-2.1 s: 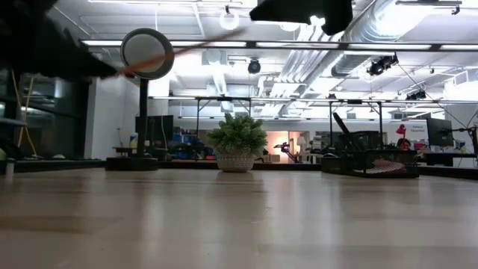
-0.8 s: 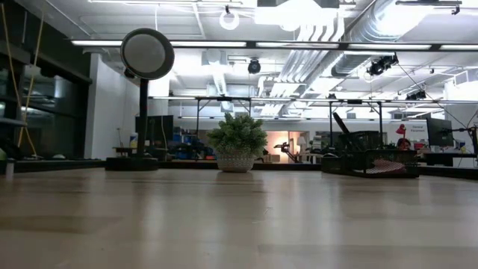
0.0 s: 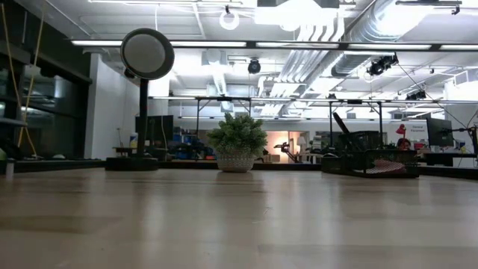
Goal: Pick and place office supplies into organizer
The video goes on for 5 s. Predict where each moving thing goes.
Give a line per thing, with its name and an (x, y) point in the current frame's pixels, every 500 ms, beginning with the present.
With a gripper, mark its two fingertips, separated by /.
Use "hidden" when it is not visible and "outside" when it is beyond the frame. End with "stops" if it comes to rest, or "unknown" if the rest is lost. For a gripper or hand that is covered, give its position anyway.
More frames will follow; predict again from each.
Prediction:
orange pencil: hidden hidden hidden (289, 40) (329, 93) (347, 72) (361, 107) (365, 131) (350, 135) stops
robot's left gripper: outside outside outside outside (125, 9)/(126, 15) (122, 16)/(124, 22) (122, 15)/(124, 22) (122, 15)/(124, 21) (122, 15)/(124, 21) (122, 15)/(124, 21) outside
robot's right gripper: outside outside outside (280, 9)/(281, 10) (316, 67)/(317, 67) (336, 48)/(337, 48) (350, 82)/(351, 82) (360, 117)/(361, 117) (341, 106)/(349, 108) (300, 42)/(307, 51) (301, 38)/(304, 49)

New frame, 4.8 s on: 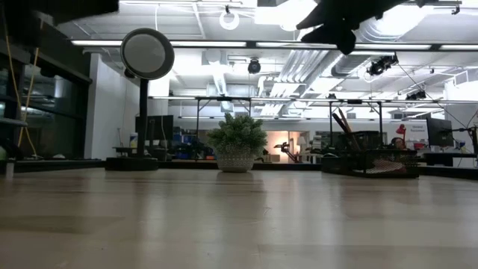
orange pencil: hidden hidden hidden hidden hidden hidden hidden hidden hidden (161, 40) (208, 97)
robot's left gripper: outside/(118, 6) (76, 34)/(53, 38) outside outside (4, 154)/outside outside outside outside outside (88, 101)/(87, 101) outside
robot's right gripper: (296, 27)/(298, 40) (304, 38)/(305, 51) (304, 51)/(300, 66) (290, 62)/(287, 74) (290, 61)/(286, 73) (288, 57)/(285, 69) (287, 58)/(285, 70) (287, 58)/(285, 69) (286, 57)/(284, 68) (284, 41)/(280, 53) outside

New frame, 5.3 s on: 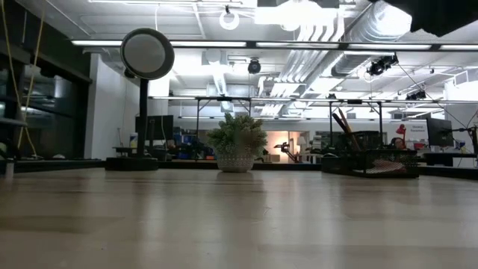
orange pencil: (243, 139) (451, 202) (465, 261) (463, 260) (463, 260) (463, 260) (463, 260) (463, 260) (463, 260) (456, 259) (456, 259)
robot's left gripper: outside (208, 31)/(208, 31) (198, 72)/(198, 72) (195, 72)/(195, 72) (201, 78)/(201, 78) (209, 74)/(209, 74) (204, 65)/(204, 65) (206, 69)/(206, 69) stops

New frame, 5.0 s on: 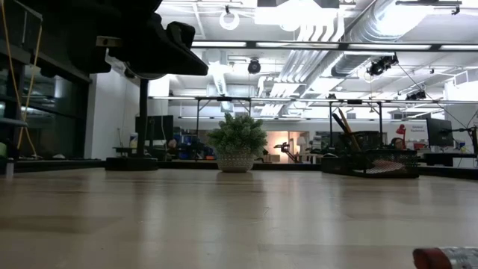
orange pencil: (456, 259) (456, 259) (434, 233) (412, 206) (401, 189) stops
robot's right gripper: outside outside outside outside (457, 140)/(456, 140) outside outside outside outside outside outside

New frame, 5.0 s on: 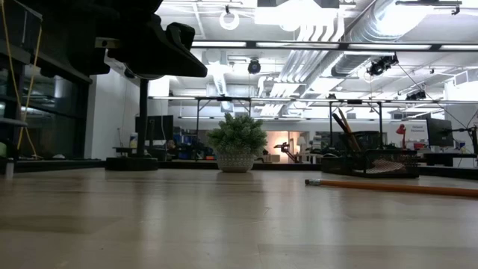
orange pencil: (401, 188) (401, 188) (401, 188) (396, 189) (388, 189) (380, 190) (374, 187) (375, 186) (405, 190) (412, 191) (412, 191)
robot's left gripper: (205, 72)/(205, 72) (205, 72)/(205, 72) (205, 72)/(205, 72) (205, 72)/(205, 72) (205, 72)/(205, 72) (206, 71)/(206, 71) (206, 71)/(206, 71) (206, 71)/(206, 71) (205, 72)/(205, 72) (219, 91)/(219, 91) (282, 144)/(282, 144)
robot's right gripper: outside outside outside outside outside/(473, 207) (454, 217)/(453, 216) (414, 184)/(414, 183) (438, 205)/(436, 204) (445, 208)/(438, 205) (429, 193)/(422, 190) (414, 199)/(404, 196)

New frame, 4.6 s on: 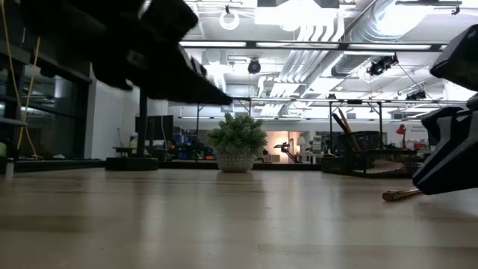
orange pencil: (412, 191) (412, 191) (411, 191) (411, 191) (411, 191) (425, 193) (439, 194) (445, 195) (438, 178) (417, 178) (402, 182)
robot's left gripper: (230, 101)/(230, 101) (285, 153)/(285, 153) (277, 167)/(277, 167) (265, 184)/(265, 184) (262, 187)/(262, 187) (262, 188)/(262, 188) (262, 188)/(262, 188) (262, 188)/(262, 188) stops
robot's right gripper: (424, 192)/(417, 189) (410, 202)/(401, 199) (419, 175)/(402, 172) (407, 180)/(384, 176) (401, 182)/(376, 177) (402, 198)/(377, 192) (409, 227)/(394, 223) (402, 226)/(400, 225) (387, 174)/(387, 174) (373, 138)/(373, 138) (375, 122)/(375, 121)

